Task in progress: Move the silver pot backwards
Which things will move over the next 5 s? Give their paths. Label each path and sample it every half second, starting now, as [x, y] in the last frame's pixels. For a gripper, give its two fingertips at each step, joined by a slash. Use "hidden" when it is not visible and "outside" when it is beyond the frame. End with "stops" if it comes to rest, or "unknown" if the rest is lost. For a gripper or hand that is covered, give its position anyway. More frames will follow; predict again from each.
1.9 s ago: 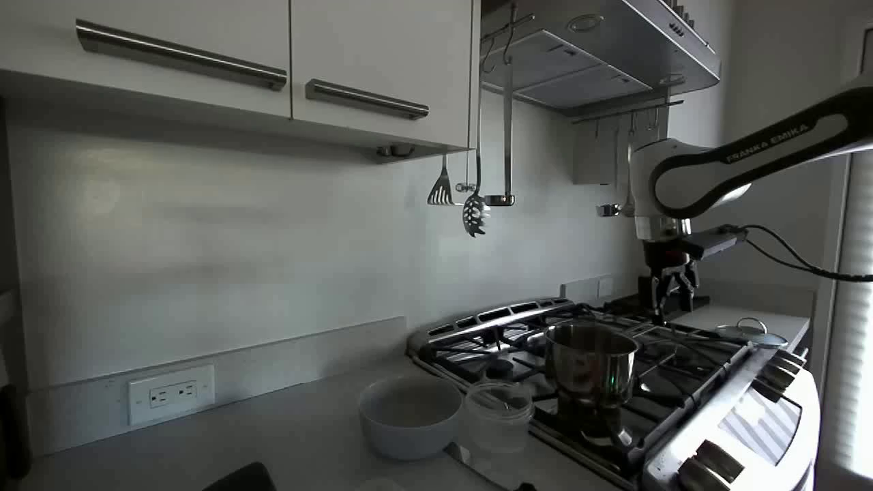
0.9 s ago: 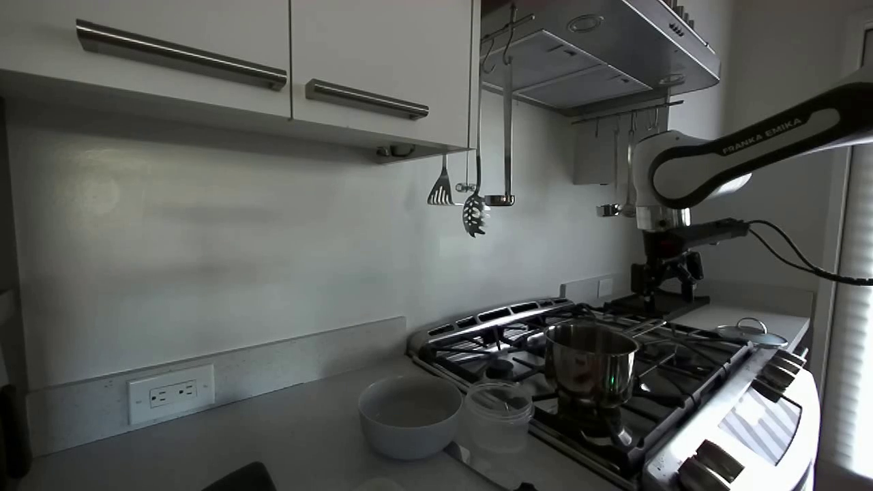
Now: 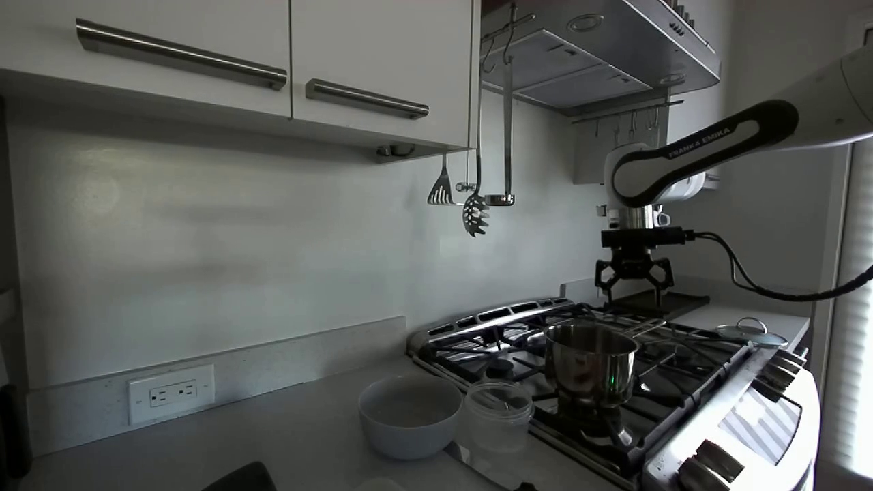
silver pot: [592, 361] [592, 361] [592, 361] [592, 361] [593, 362] [601, 365] [606, 367] [606, 366] [593, 355] [576, 348] [573, 345]
gripper: [656, 306]/[612, 305] [646, 309]/[602, 307] [643, 323]/[599, 319] [650, 334]/[606, 329] [647, 338]/[613, 334] [641, 341]/[621, 338] [640, 340]/[622, 338] [639, 340]/[624, 338] [628, 331]/[614, 328] [614, 327]/[601, 323] [608, 325]/[595, 321]

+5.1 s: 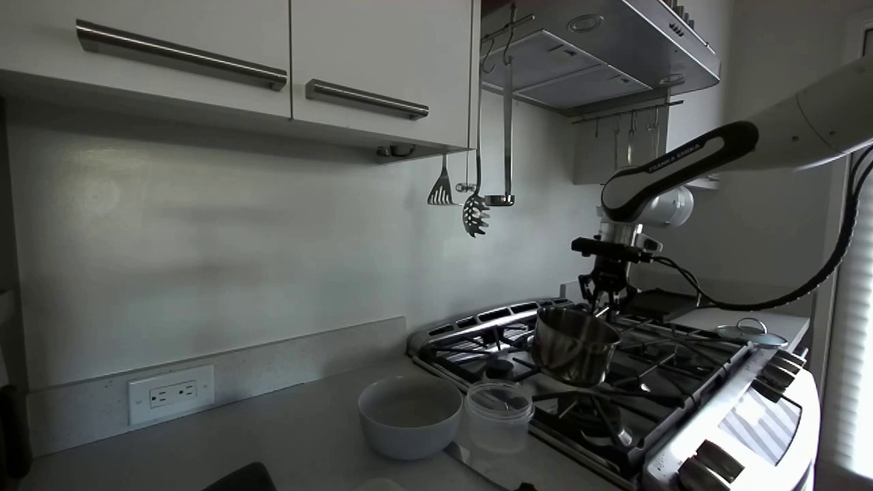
silver pot: [574, 345] [574, 344] [572, 342] [560, 339] [541, 335] [524, 332] [517, 330] stops
gripper: [606, 324]/[594, 320] [602, 322]/[589, 318] [600, 321]/[588, 317] [590, 318]/[577, 315] [571, 316]/[559, 313] [558, 314]/[547, 311] [553, 315]/[543, 312] [546, 313]/[536, 310] [545, 313]/[535, 310] [551, 310]/[527, 302] [562, 298]/[532, 289]

